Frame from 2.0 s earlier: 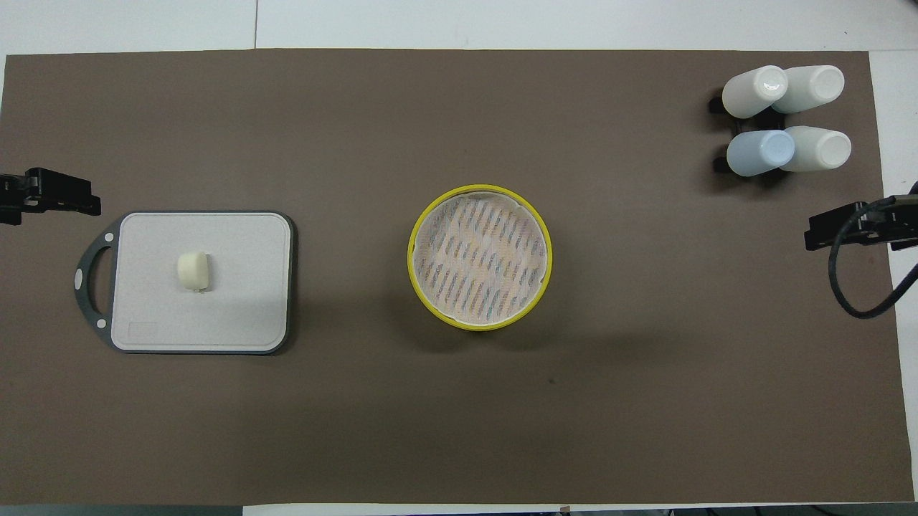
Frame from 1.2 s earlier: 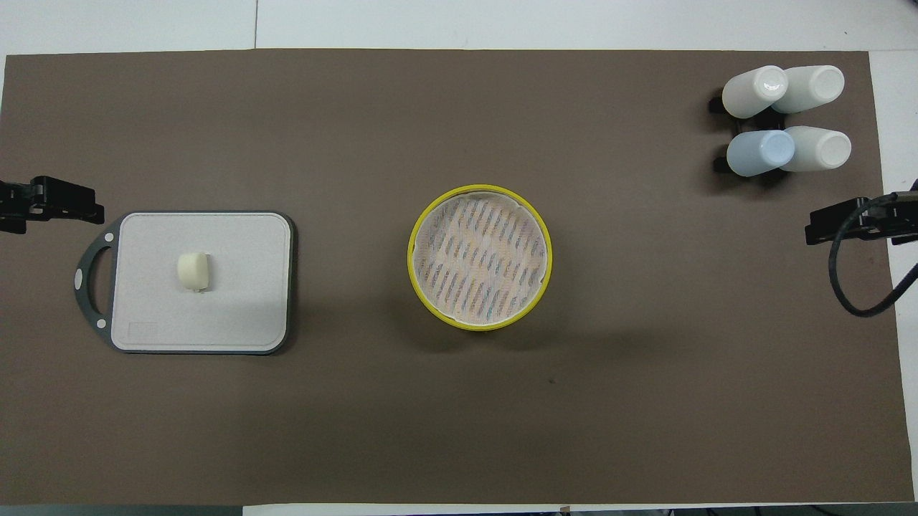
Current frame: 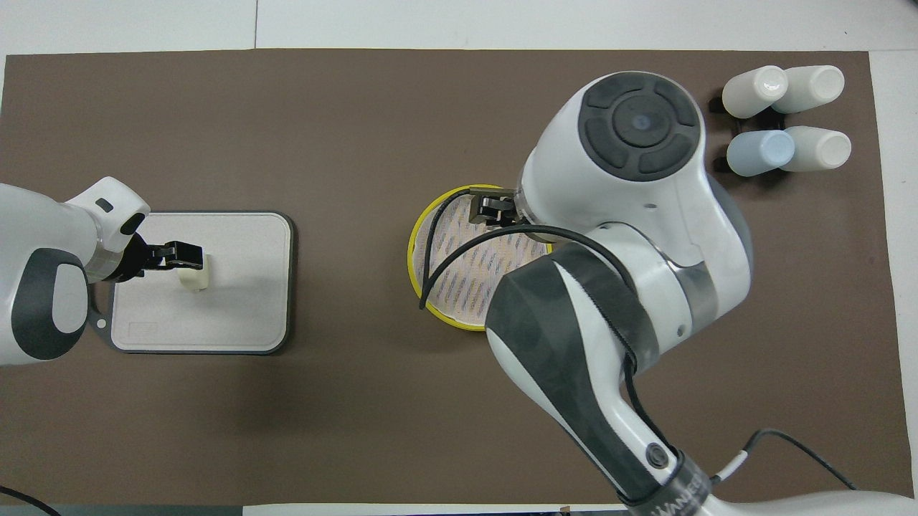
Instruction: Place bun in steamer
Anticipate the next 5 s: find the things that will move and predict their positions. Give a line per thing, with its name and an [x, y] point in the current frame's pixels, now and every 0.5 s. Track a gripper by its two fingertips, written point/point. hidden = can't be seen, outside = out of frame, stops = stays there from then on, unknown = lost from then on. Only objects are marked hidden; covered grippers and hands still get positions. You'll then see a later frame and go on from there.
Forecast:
small white bun: [194, 271] [194, 271] [194, 271] [194, 271] [194, 271] [194, 271] [194, 271] [189, 265] [187, 259] [206, 244] [238, 226]
yellow-rimmed woven steamer lid: [479, 257] [479, 257] [479, 257] [479, 257] [479, 257] [480, 257] [482, 258] [483, 262] [496, 252] [590, 184] [689, 143]
robot's left gripper: [196, 258]/[141, 266] [208, 267]/[156, 274] [213, 269]/[162, 276] [215, 270]/[167, 277] [213, 267]/[170, 273] [213, 265]/[170, 271] [205, 267]/[184, 270] [198, 257]/[179, 260] [196, 249]/[176, 253] [210, 240]/[190, 244] [261, 210]/[239, 216]
robot's right gripper: [563, 230]/[495, 222] [481, 240]/[421, 227] [443, 237]/[381, 234] [435, 248]/[377, 247] [446, 258]/[390, 256] [432, 260]/[405, 259] [416, 260]/[410, 260] [415, 263]/[409, 263] [417, 255]/[411, 254] [499, 200]/[491, 199] [636, 137]/[628, 137]

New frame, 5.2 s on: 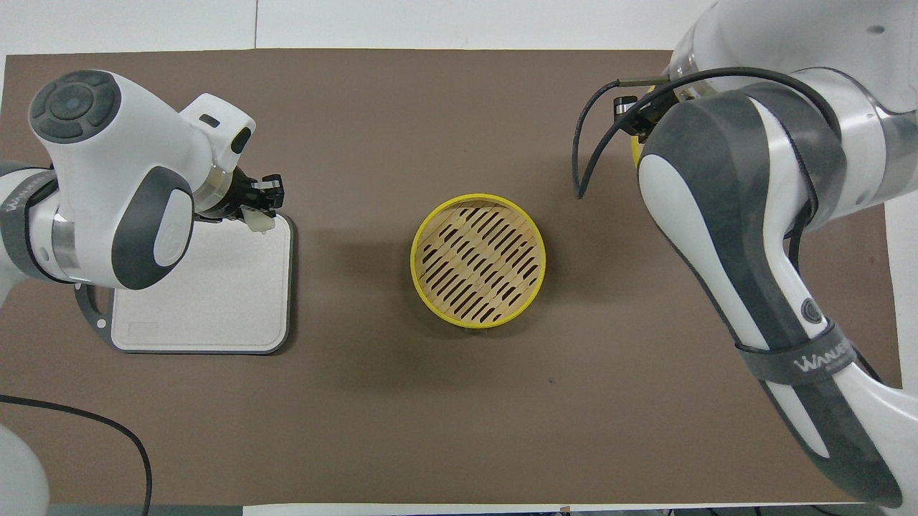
small white bun: [258, 216] [364, 214] hidden hidden hidden hidden [468, 252] [468, 252] hidden hidden hidden
yellow-rimmed woven steamer lid: [732, 140] [737, 145] [738, 146] [736, 150] [734, 156] [733, 158] [731, 177] [700, 194] [619, 209] [541, 218] [510, 224]
robot's left gripper: [293, 202]/[271, 208] [392, 200]/[371, 210] [488, 232]/[467, 240] [486, 240]/[464, 248] [480, 245]/[458, 253] [486, 241]/[448, 256] [451, 204]/[401, 231] [305, 153]/[252, 193] [120, 168]/[57, 200] [70, 184]/[0, 211] [73, 209]/outside
robot's right gripper: [661, 139]/[654, 139] [657, 146]/[649, 146] [656, 142]/[649, 142] [655, 141]/[648, 141] [654, 148]/[646, 148] [649, 155]/[642, 155] [653, 165]/[646, 165] [629, 181]/[622, 181] [539, 209]/[532, 209] [464, 203]/[458, 202] [419, 220]/[413, 219]

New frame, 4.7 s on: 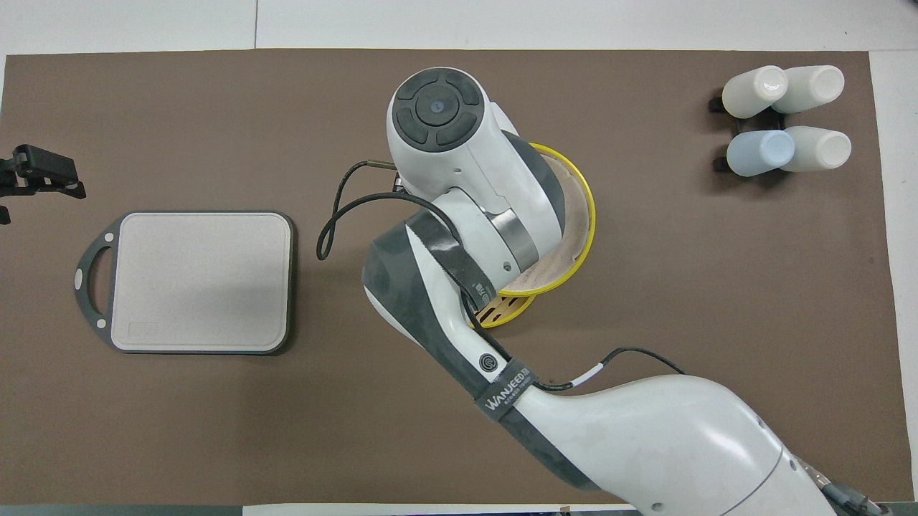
yellow-rimmed woven steamer lid: [518, 219] [506, 227] [493, 235] [481, 243] [476, 248] [476, 250] stops
robot's left gripper: [74, 189]/[3, 213] [89, 222]/[18, 238] [121, 218]/[50, 229] [99, 212]/[29, 227] [106, 213]/[37, 226] [104, 212]/[34, 226] [93, 217]/[20, 231] stops
robot's right gripper: [447, 207]/[440, 206] [410, 228]/[404, 227] [409, 229]/[403, 227] [414, 231]/[409, 230] [409, 238]/[403, 237] [408, 237]/[403, 236] [414, 240]/[409, 239] [415, 243]/[409, 242] [417, 244]/[408, 242] [440, 239]/[392, 228] [523, 187]/[456, 180]

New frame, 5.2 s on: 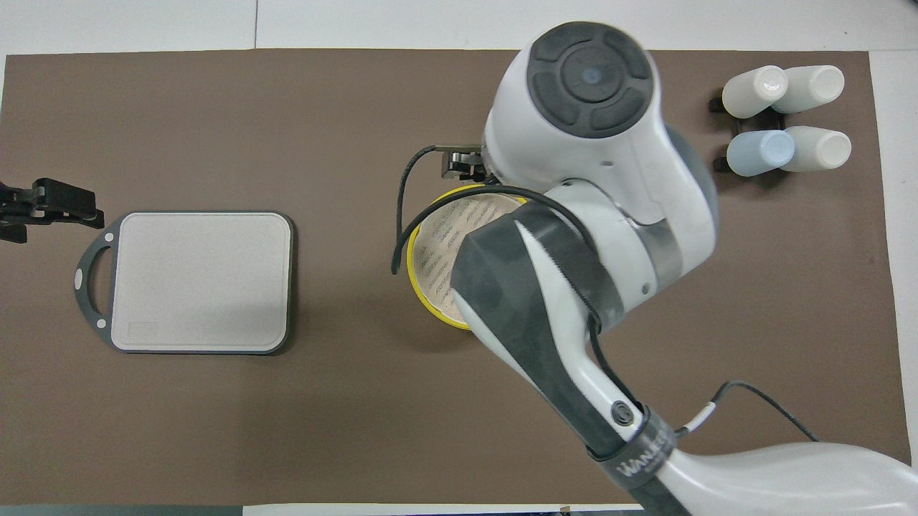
robot's right gripper: [574, 169]/[502, 168] [763, 160]/[683, 166] [842, 212]/[765, 210] [889, 206]/[810, 202] [900, 212]/[819, 208] [896, 220]/[817, 215] [891, 219]/[812, 214] [905, 213]/[824, 214] [911, 226]/[830, 226] [905, 226]/[825, 225] [903, 226]/[824, 225]

